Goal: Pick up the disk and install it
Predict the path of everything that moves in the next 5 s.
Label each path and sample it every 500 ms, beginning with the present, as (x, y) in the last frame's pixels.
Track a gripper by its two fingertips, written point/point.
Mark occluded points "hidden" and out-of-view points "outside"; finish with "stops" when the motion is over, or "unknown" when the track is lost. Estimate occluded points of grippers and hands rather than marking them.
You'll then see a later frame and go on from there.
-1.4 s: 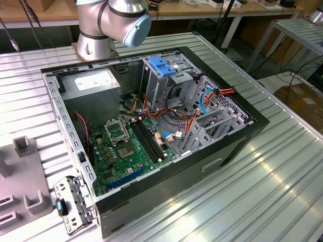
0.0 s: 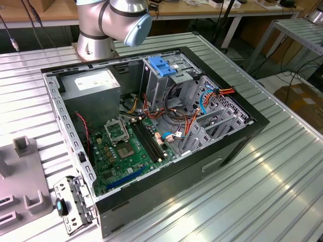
hard disk in blue caddy: hidden (4, 66) (5, 61) (8, 52) (9, 47) (11, 44) (13, 42) (15, 41) (17, 39) (19, 38) (22, 38)

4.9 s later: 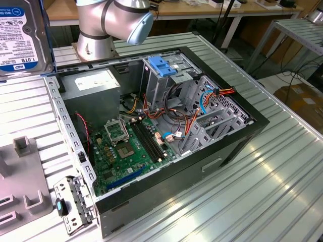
hard disk in blue caddy: (21, 38) (24, 37) (26, 37) (27, 37) (27, 37) (27, 37) (29, 37) (31, 37) (35, 36) (39, 37) (42, 38)
gripper: outside outside outside outside outside outside outside outside outside/(2, 19) (2, 12)/(4, 21) (4, 15)/(6, 24)

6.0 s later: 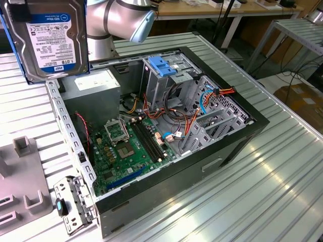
hard disk in blue caddy: (49, 39) (58, 39) (66, 38) (74, 38) (82, 37) (90, 36) (95, 36) (100, 35) (105, 35) (109, 35) (112, 35)
gripper: (23, 15)/(26, 25) (34, 15)/(37, 24) (43, 15)/(47, 24) (52, 14)/(57, 23) (60, 14)/(65, 23) (69, 13)/(74, 22) (74, 13)/(80, 21) (80, 13)/(86, 21) (86, 12)/(92, 20) (90, 12)/(96, 20) (94, 13)/(100, 21)

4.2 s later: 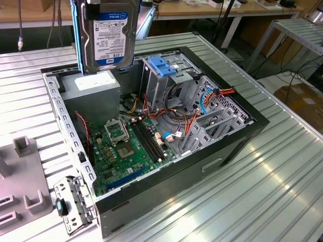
hard disk in blue caddy: (107, 35) (111, 35) (113, 35) (115, 35) (115, 36) (115, 36) (116, 37) (117, 38) (118, 38) stops
gripper: (88, 12)/(93, 20) (92, 12)/(98, 20) (95, 13)/(101, 21) (96, 13)/(101, 21) (96, 13)/(102, 22) (96, 14)/(102, 22) (97, 15)/(103, 23) (97, 15)/(104, 24) (98, 16)/(104, 25) (99, 18)/(106, 26) (101, 19)/(107, 27)

